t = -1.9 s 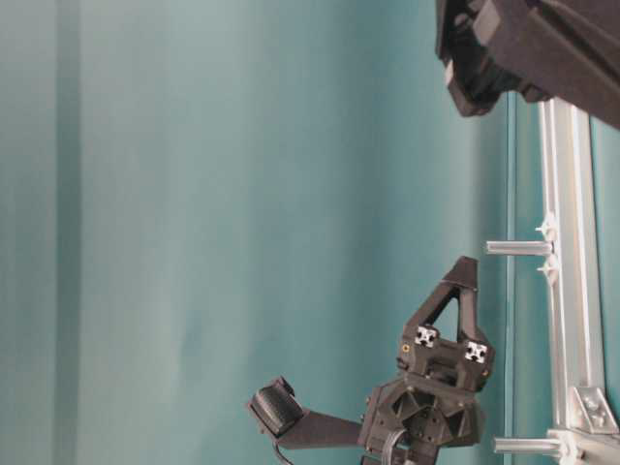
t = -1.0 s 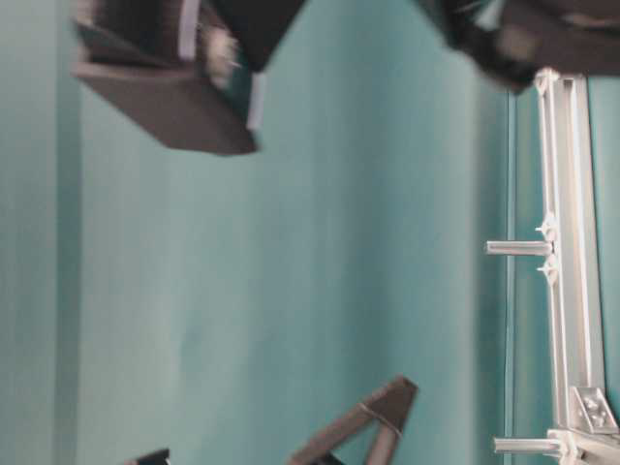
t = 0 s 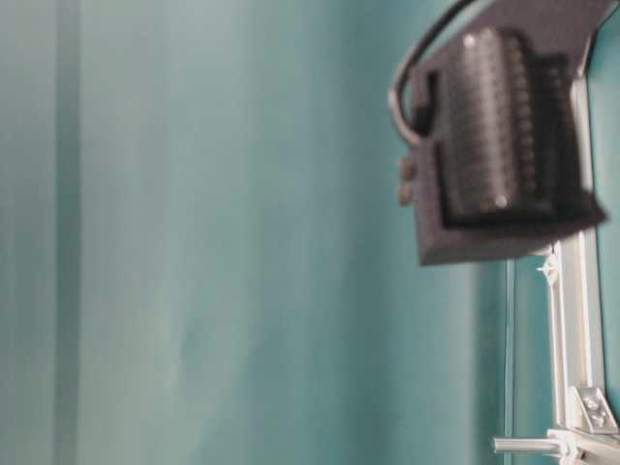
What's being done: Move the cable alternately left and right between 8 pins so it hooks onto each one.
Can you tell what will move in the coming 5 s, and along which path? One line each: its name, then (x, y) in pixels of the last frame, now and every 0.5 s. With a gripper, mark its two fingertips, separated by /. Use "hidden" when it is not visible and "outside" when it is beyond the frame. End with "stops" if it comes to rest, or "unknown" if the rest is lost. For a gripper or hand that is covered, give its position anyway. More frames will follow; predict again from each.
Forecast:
white flat cable: hidden hidden hidden hidden (611, 155) hidden hidden hidden hidden hidden (611, 416)
robot's right gripper: outside outside outside outside outside outside outside outside outside outside outside/(612, 454)

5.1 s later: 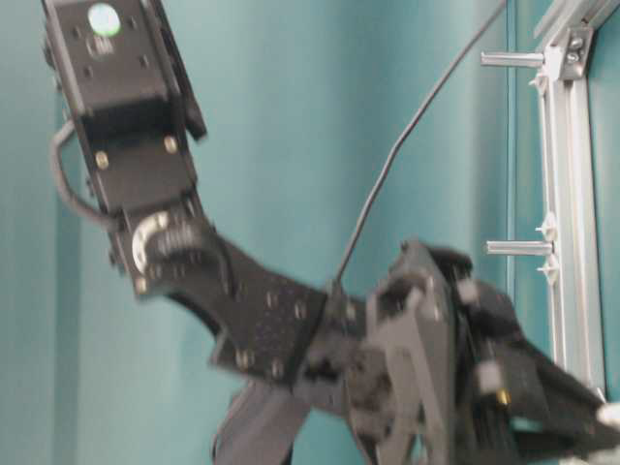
white flat cable: (611, 416) (601, 373) (597, 436) hidden (535, 461) (523, 456) (519, 445) (506, 432) (518, 429) (539, 432) (541, 413)
robot's right gripper: (614, 444)/(602, 415) (579, 392)/(570, 372) (573, 463)/(564, 448) outside outside (479, 462)/(472, 445) (478, 438)/(470, 421) (449, 426)/(442, 407) (477, 382)/(469, 363) (522, 411)/(513, 391) (530, 367)/(520, 348)

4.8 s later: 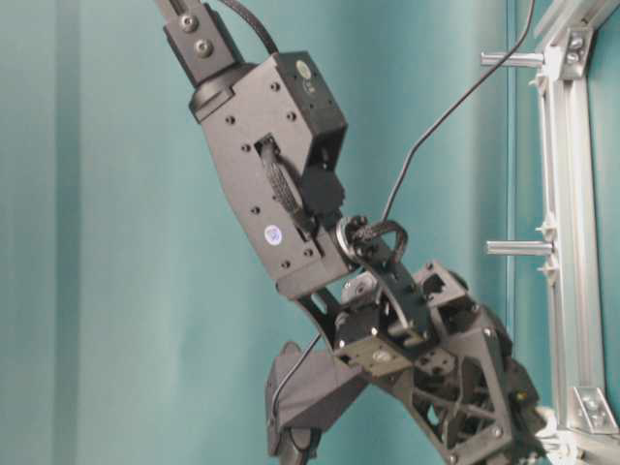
white flat cable: (547, 433) (533, 387) (525, 337) (528, 282) (518, 257) (518, 253) (529, 249) (542, 246) stops
robot's right gripper: (533, 427)/(524, 407) (519, 298)/(511, 281) (515, 194)/(507, 180) (502, 112)/(494, 100) (480, 48)/(468, 38) (434, 61)/(420, 53) (459, 48)/(444, 42) (503, 34)/(492, 26) (504, 26)/(500, 12) (530, 9)/outside (525, 28)/(530, 15)

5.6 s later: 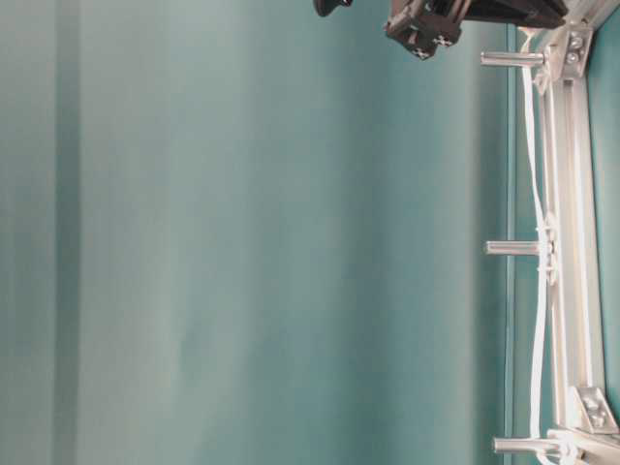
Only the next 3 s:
white flat cable: (542, 248) (542, 263) (542, 276) stops
robot's right gripper: (560, 20)/(565, 6) (545, 52)/outside (447, 51)/outside (399, 25)/outside outside outside outside

